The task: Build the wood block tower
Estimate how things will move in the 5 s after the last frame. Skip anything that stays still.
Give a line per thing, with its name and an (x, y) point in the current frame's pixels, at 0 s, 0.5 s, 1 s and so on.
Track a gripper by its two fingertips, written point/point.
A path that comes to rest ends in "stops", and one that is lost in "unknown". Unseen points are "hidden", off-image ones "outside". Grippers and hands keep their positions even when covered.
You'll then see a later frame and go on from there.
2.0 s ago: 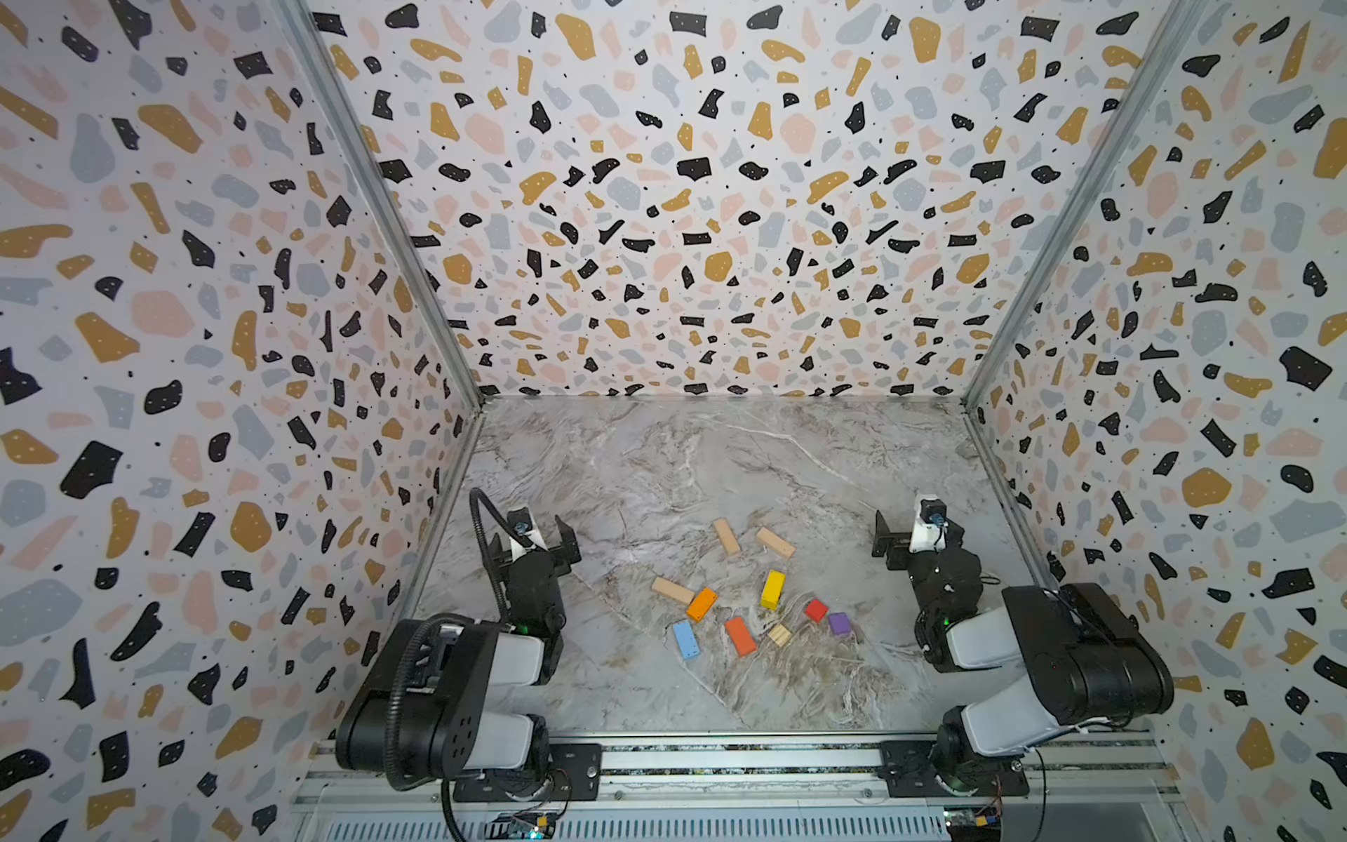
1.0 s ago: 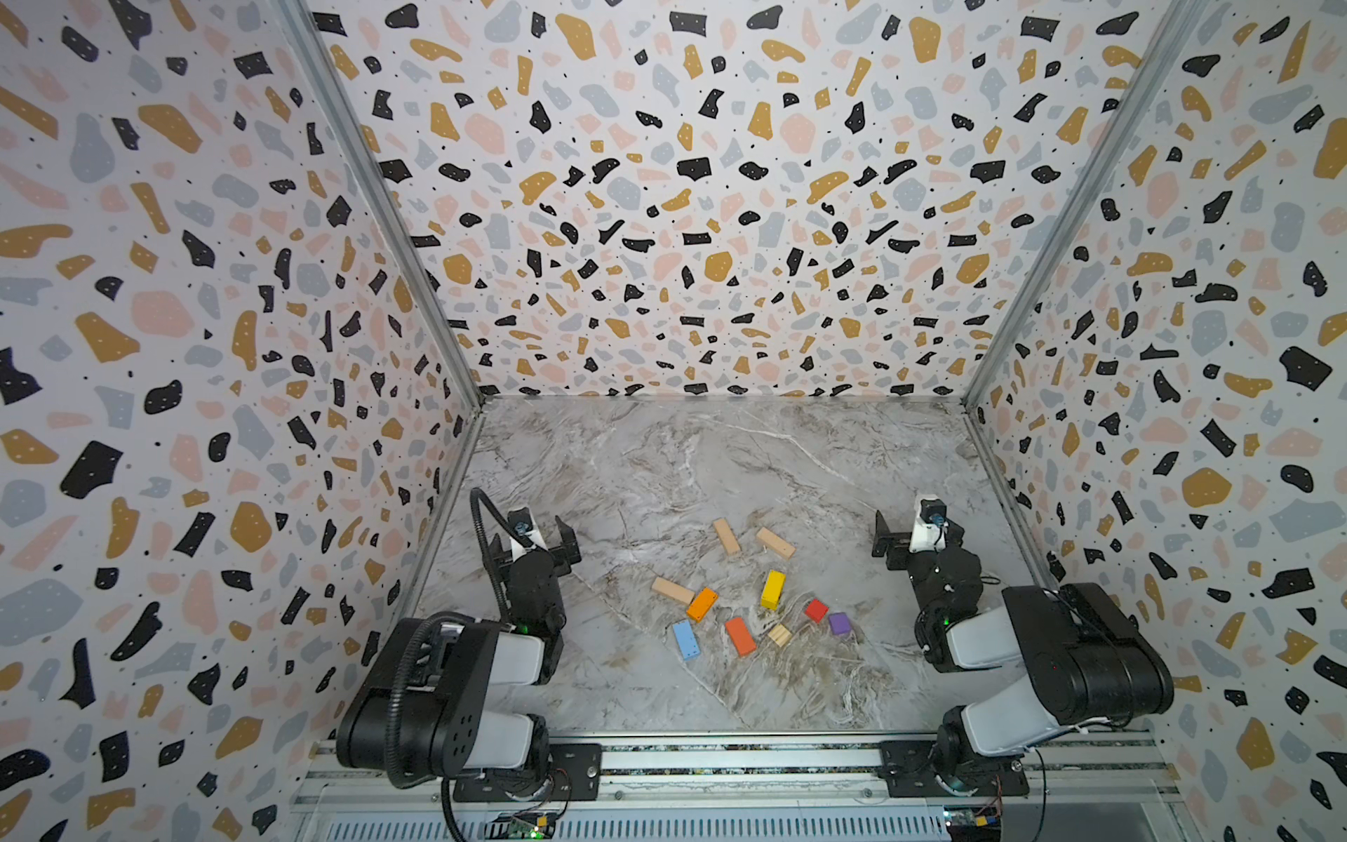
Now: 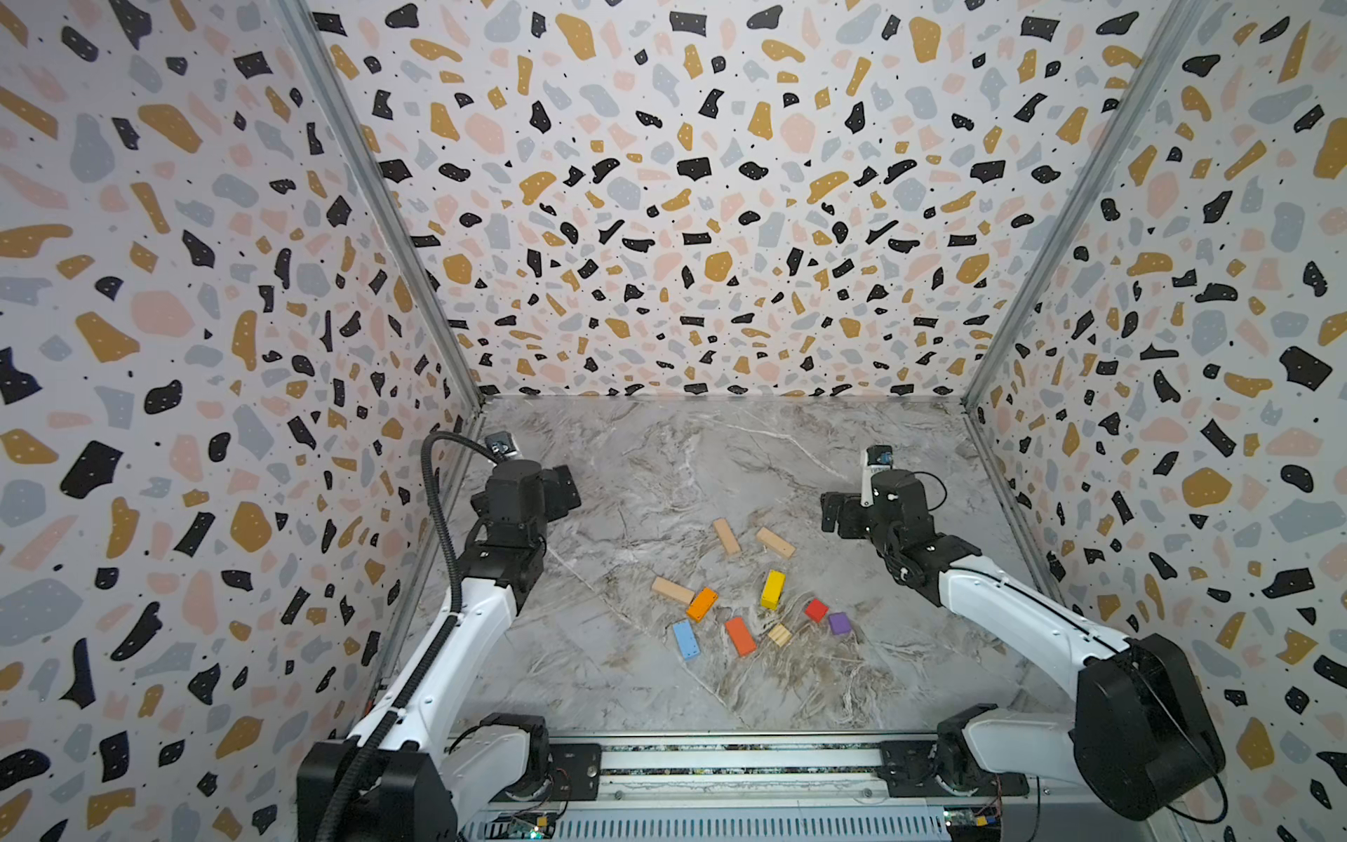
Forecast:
robot's left gripper: (501, 484)/(559, 467) (544, 518)/(598, 508) (561, 526)/(613, 518) (567, 531)/(618, 523) (567, 542)/(617, 533) stops
robot's right gripper: (824, 497)/(875, 499) (794, 520)/(844, 526) (756, 534)/(797, 519) (727, 528)/(747, 516) (720, 541)/(736, 532) (725, 543)/(736, 537) (727, 540)/(740, 538) (725, 551)/(738, 550) (727, 554)/(742, 553) (716, 549)/(753, 542) (744, 544)/(775, 523)

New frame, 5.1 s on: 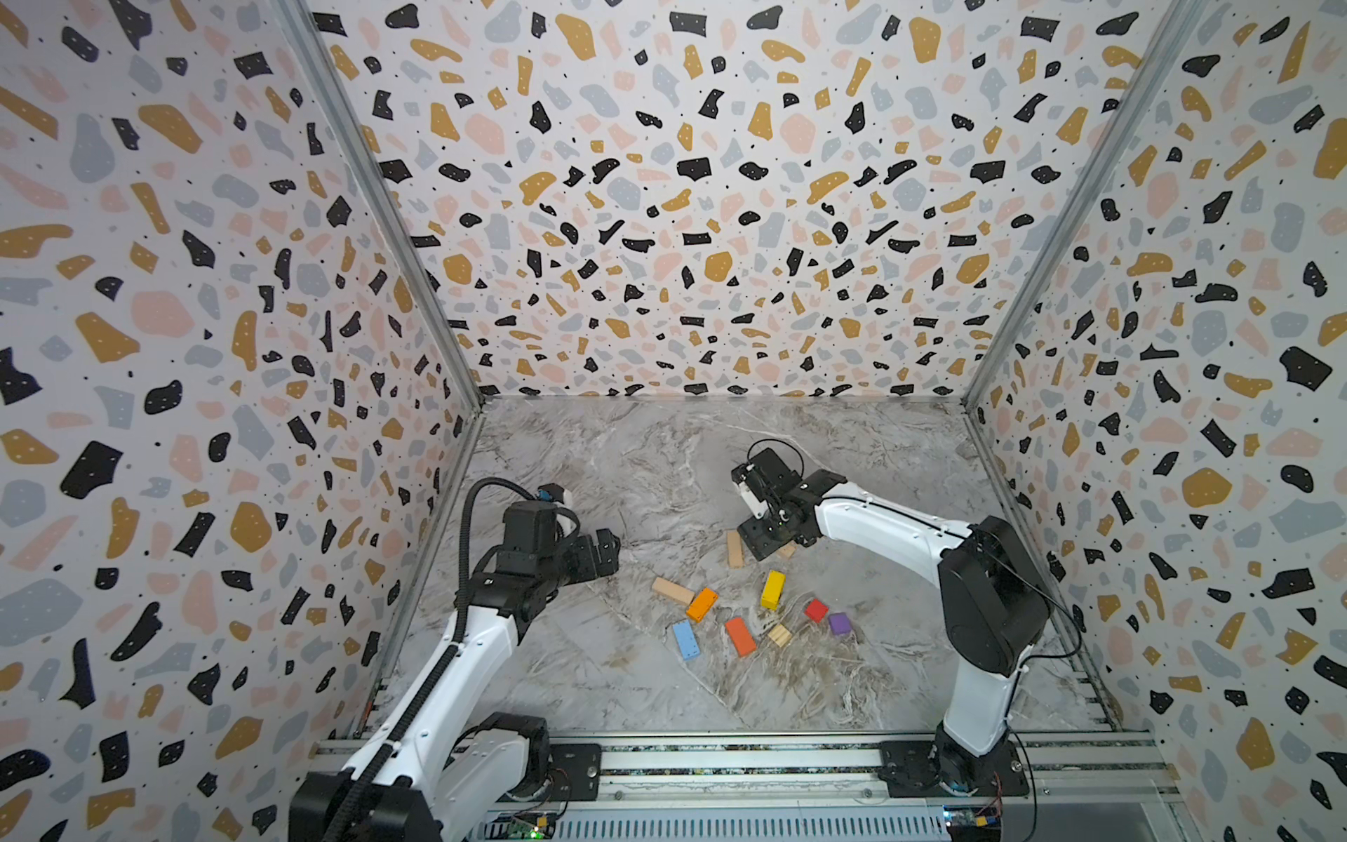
robot's right gripper: (751, 543)/(780, 523) (771, 542)/(792, 527) (770, 546)/(785, 535) (771, 549)/(783, 540) (764, 543)/(775, 538) (756, 538)/(768, 536) (751, 547)/(763, 546) (747, 552)/(761, 550) (740, 553)/(770, 549) (734, 546)/(778, 539) (723, 544)/(767, 538)

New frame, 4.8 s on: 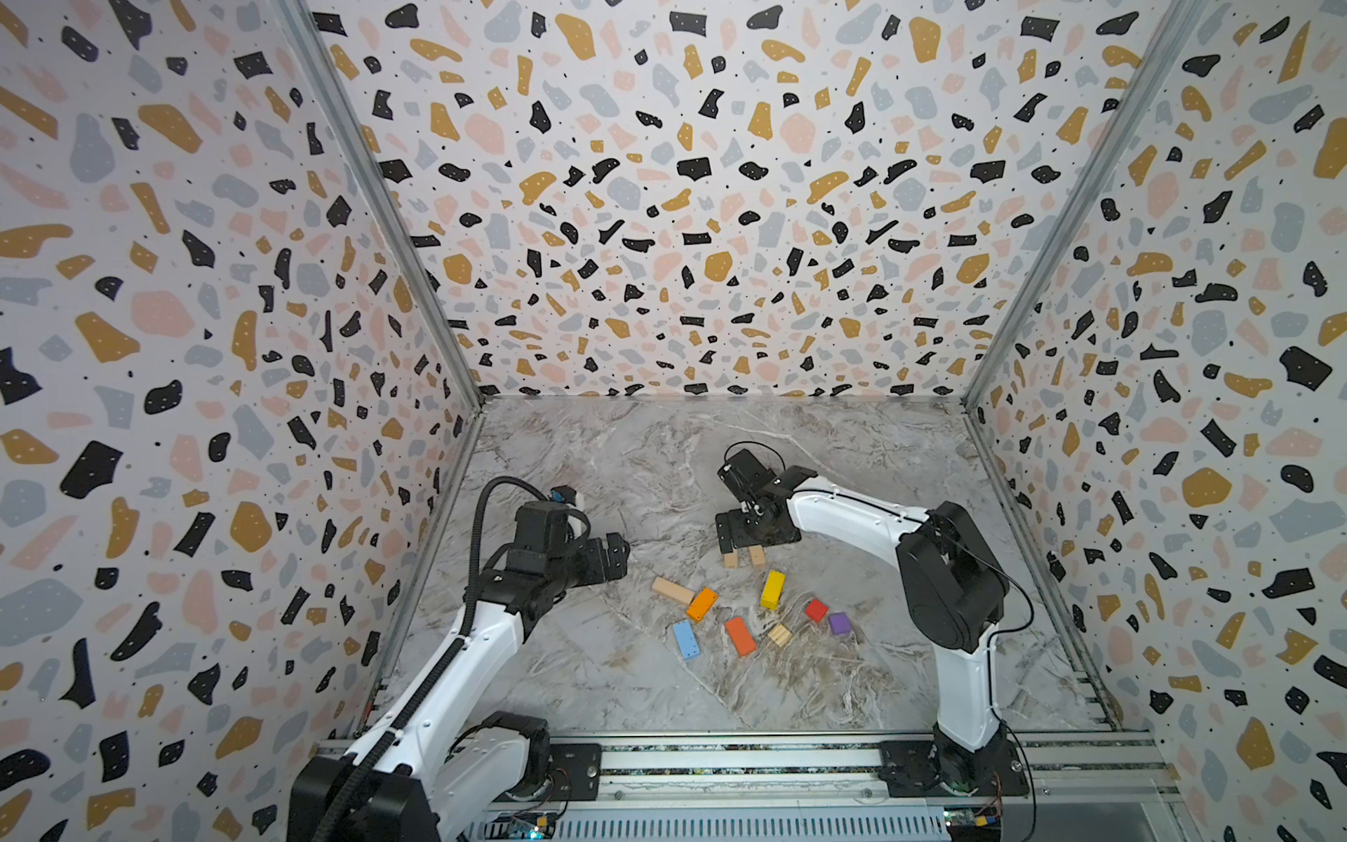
robot's left gripper: (579, 551)/(628, 545) (579, 551)/(629, 545) (579, 551)/(629, 545) (579, 551)/(629, 545) (580, 551)/(629, 544) (581, 567)/(619, 537) (620, 579)/(644, 544) (653, 585)/(672, 552) (662, 586)/(678, 558) (670, 593)/(683, 570) (677, 590)/(688, 573)
robot's right gripper: (725, 542)/(773, 535) (722, 552)/(765, 546) (726, 551)/(759, 547) (730, 550)/(755, 547) (722, 550)/(765, 545) (722, 519)/(772, 510) (750, 539)/(800, 526) (769, 535)/(820, 524) stops

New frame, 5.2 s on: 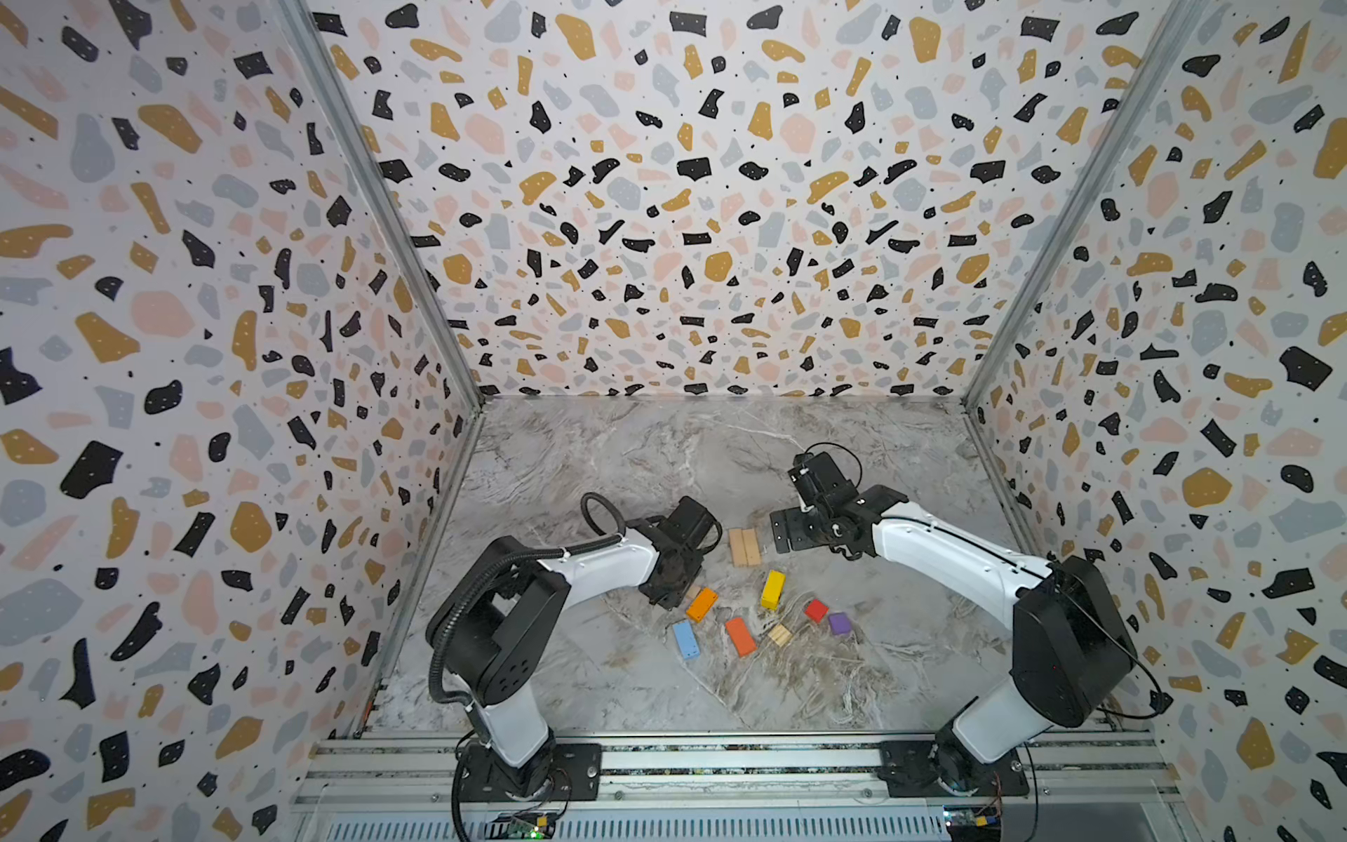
natural wood plank: hidden hidden (686, 552) (692, 546) (701, 543) (718, 547) stops
robot's left gripper: (677, 591)/(687, 575) (678, 585)/(687, 574) (676, 561)/(685, 557) (676, 545)/(686, 544) (697, 545)/(707, 545) (717, 544)/(726, 543) (715, 547)/(730, 546) (712, 535)/(734, 534) (675, 535)/(706, 535) stops
robot's right gripper: (778, 531)/(827, 522) (780, 530)/(830, 521) (789, 537)/(839, 529) (790, 536)/(840, 528) (794, 546)/(843, 539) (791, 547)/(840, 540) (793, 553)/(842, 546) (789, 551)/(837, 544) (782, 547)/(823, 540) (778, 543)/(818, 536) (771, 550)/(812, 542)

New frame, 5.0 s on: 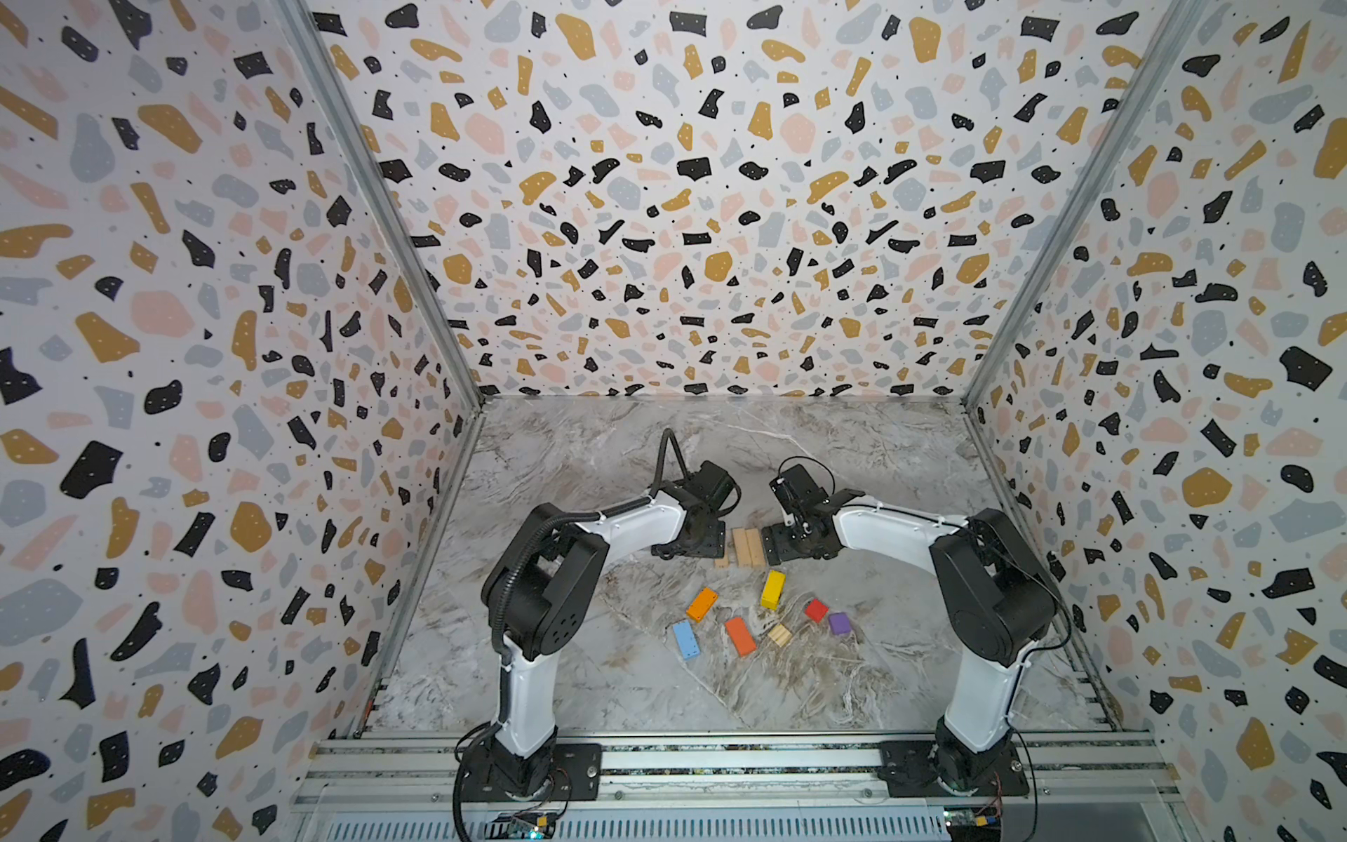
robot's left gripper: (670, 542)/(711, 544) (673, 546)/(714, 547) (675, 546)/(715, 546) (678, 546)/(718, 545) (678, 546)/(719, 545) (671, 528)/(719, 530) (647, 513)/(697, 513) (599, 540)/(651, 535) (587, 558)/(639, 551) stops
robot's right gripper: (771, 550)/(812, 542) (769, 551)/(810, 542) (766, 553)/(807, 544) (764, 553)/(804, 544) (763, 550)/(804, 541) (766, 533)/(809, 522) (742, 539)/(786, 515) (707, 600)/(740, 562) (698, 629)/(724, 594) (696, 622)/(719, 592) (688, 610)/(712, 582)

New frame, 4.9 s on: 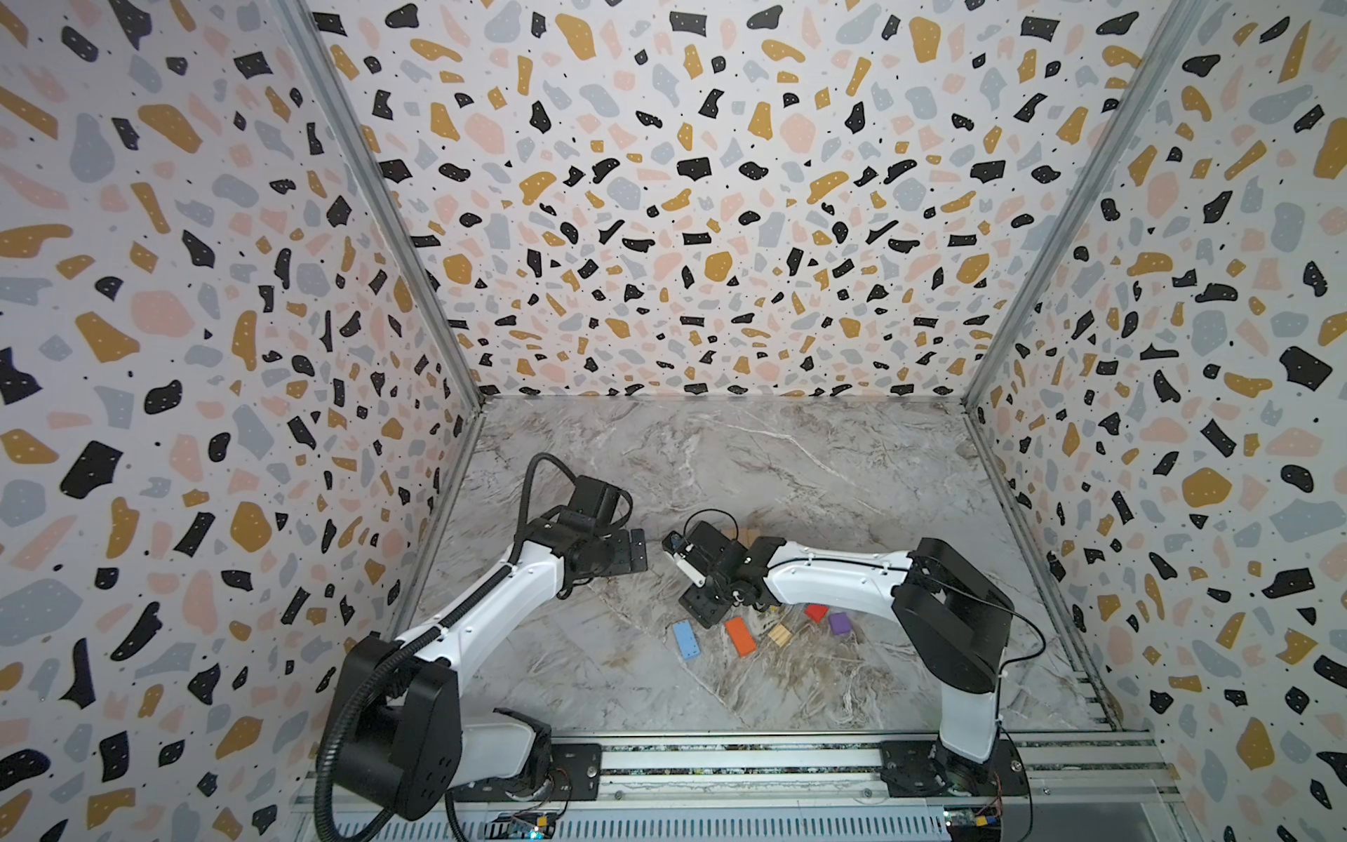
robot's right gripper: (690, 609)/(714, 580) (690, 608)/(711, 583) (691, 599)/(712, 577) (703, 554)/(730, 541) (727, 534)/(756, 529) stops

